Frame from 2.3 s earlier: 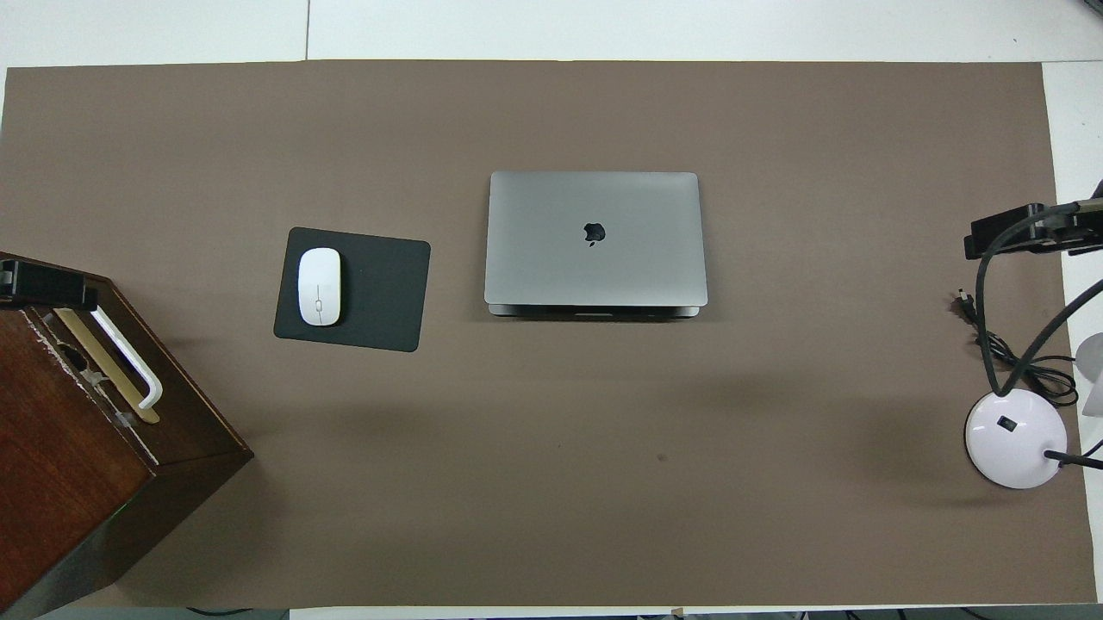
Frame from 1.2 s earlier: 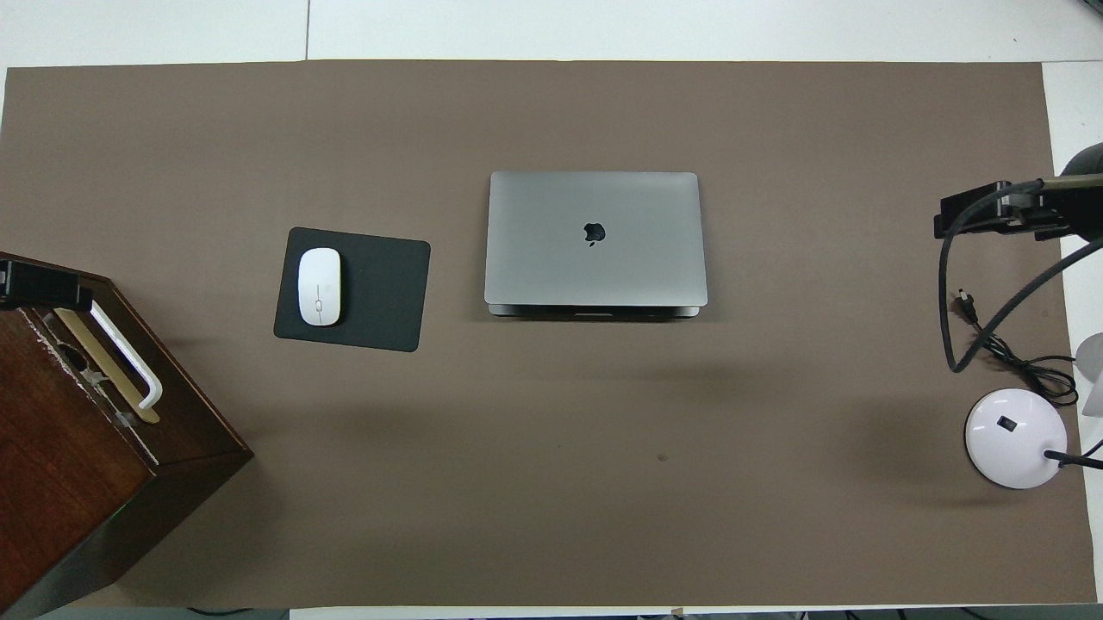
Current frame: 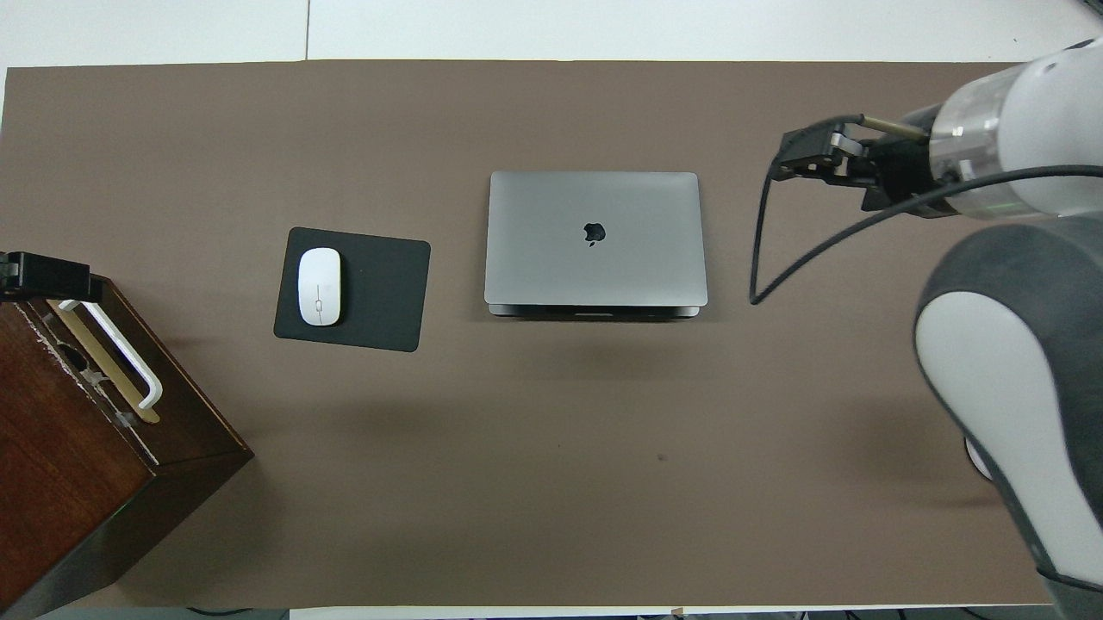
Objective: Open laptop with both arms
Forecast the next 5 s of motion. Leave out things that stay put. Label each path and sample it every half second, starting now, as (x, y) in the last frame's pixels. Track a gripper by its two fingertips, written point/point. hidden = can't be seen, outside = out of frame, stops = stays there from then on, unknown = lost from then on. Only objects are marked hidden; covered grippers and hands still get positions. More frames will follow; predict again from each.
robot's left gripper: (90, 289)/outside (83, 277)/(40, 281) (110, 247)/(109, 247) (232, 233)/(231, 233) (350, 258)/(349, 258) (416, 307)/(415, 306) (460, 331)/(459, 331) (474, 336)/(473, 336) (485, 319)/(485, 319) (496, 303)/(495, 302) (497, 298)/(496, 298)
robot's right gripper: (867, 199)/(784, 171) (688, 132)/(623, 84) (544, 140)/(486, 93) (496, 127)/(451, 64) (487, 150)/(460, 90) (497, 181)/(476, 126) (475, 237)/(454, 183) (461, 277)/(440, 225) (473, 273)/(453, 221) (479, 289)/(458, 239) (516, 315)/(492, 271)

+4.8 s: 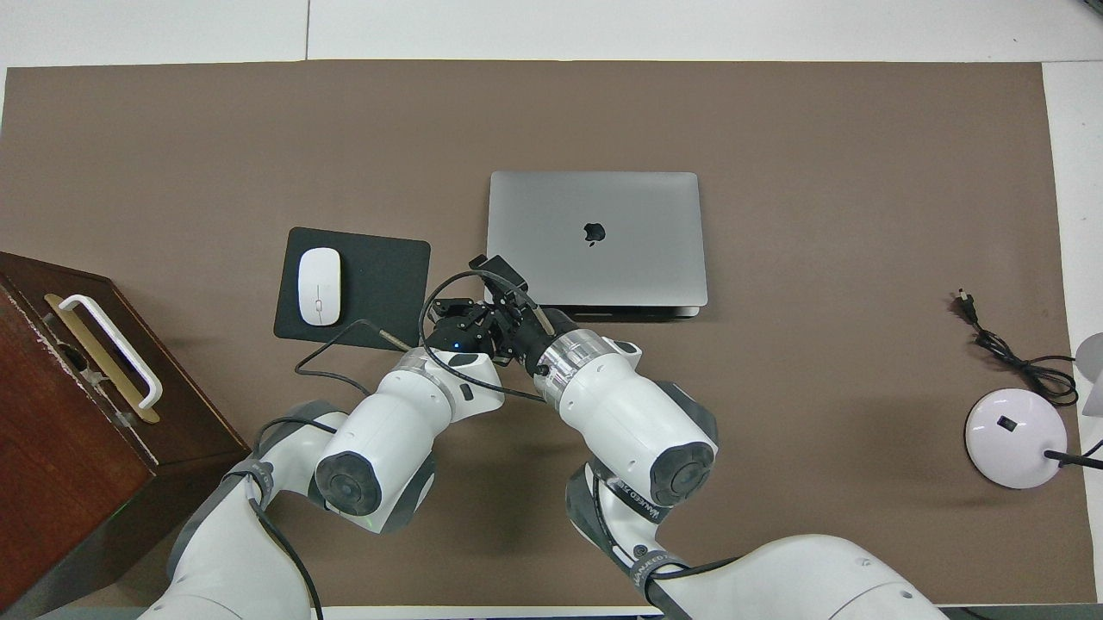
robot's right gripper: (497, 307)/(475, 260) (548, 332)/(523, 290) (576, 345)/(550, 305) (593, 341)/(569, 300) (607, 337)/(583, 296) (610, 329)/(586, 288) (608, 305)/(583, 265) (606, 296)/(580, 254) (607, 286)/(578, 241) (606, 278)/(575, 231) (608, 254)/(574, 203)

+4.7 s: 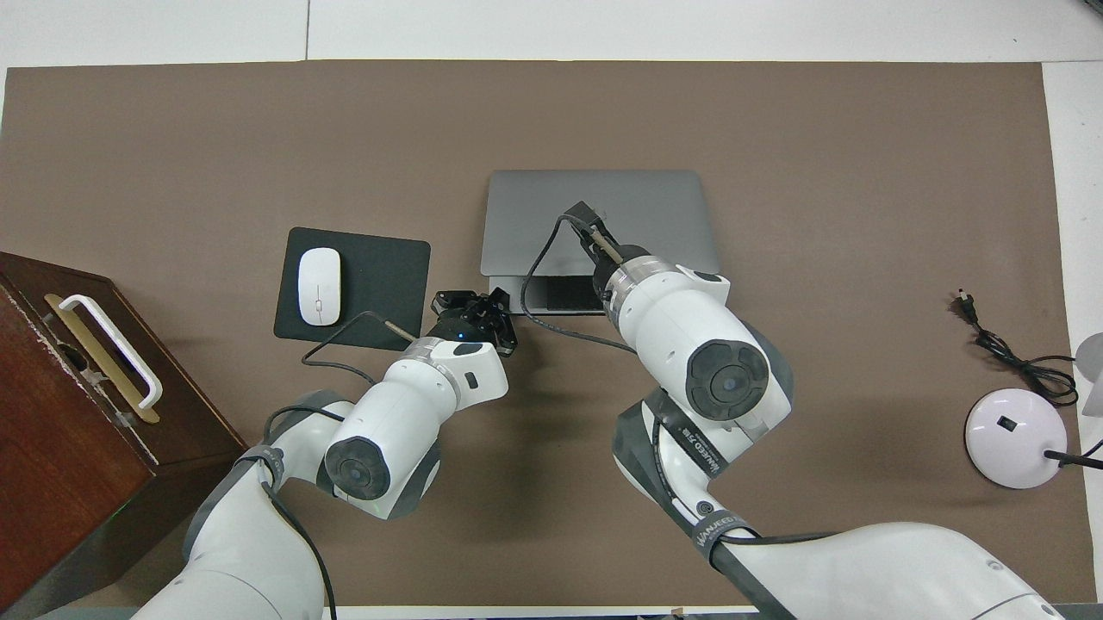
silver laptop: (598, 243) (598, 241) (598, 241) (597, 242) (596, 241) (596, 230) (597, 221) stops
robot's right gripper: (606, 265)/(574, 215) (611, 246)/(577, 192) (607, 220)/(572, 165) (598, 192)/(562, 132) (600, 170)/(561, 107) (611, 153)/(570, 89) (622, 133)/(580, 70) (627, 118)/(585, 56) (633, 112)/(590, 50) (637, 115)/(594, 54) (661, 130)/(610, 68)

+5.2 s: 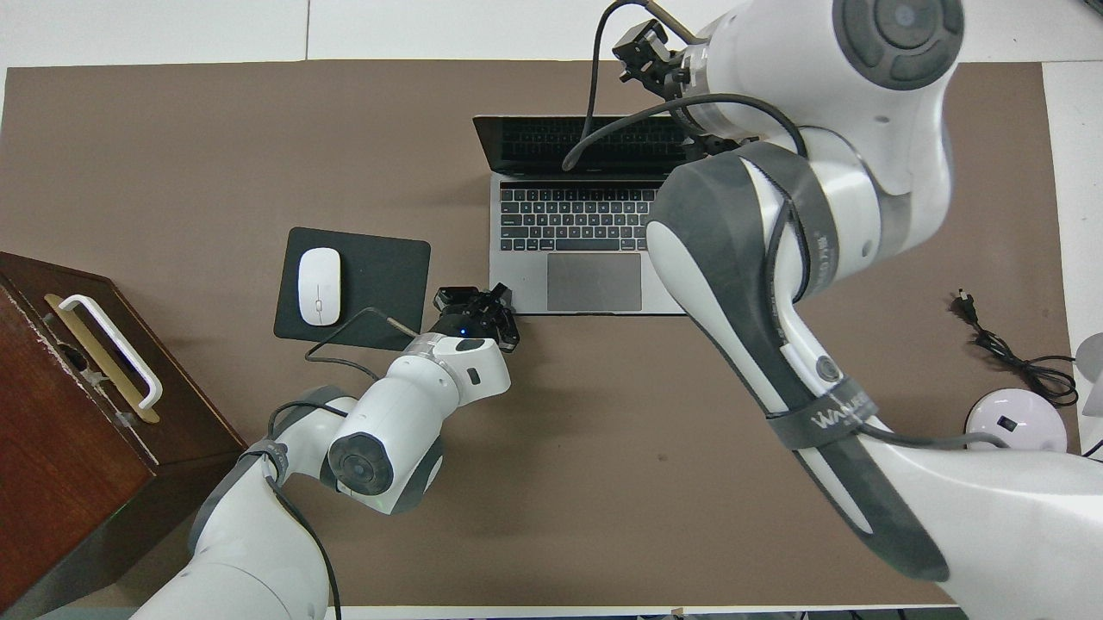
robot's left gripper: (500, 287)/(500, 287) (494, 271)/(494, 271) (479, 242)/(478, 242) (447, 226)/(447, 226) (380, 232)/(371, 230) (275, 234)/(201, 228) (168, 270)/(80, 273) (114, 292)/(24, 300) (108, 287)/(16, 295) (91, 304)/outside (95, 317)/outside
robot's right gripper: (685, 136)/(630, 74) (822, 134)/(751, 87) (974, 125)/(885, 106) (1067, 131)/(965, 131) (1088, 171)/(992, 174) (1082, 194)/(990, 192) (1072, 203)/(981, 199) (1072, 207)/(980, 203) (1074, 207)/(982, 203) (1086, 208)/(993, 203) (1086, 208)/(993, 203)

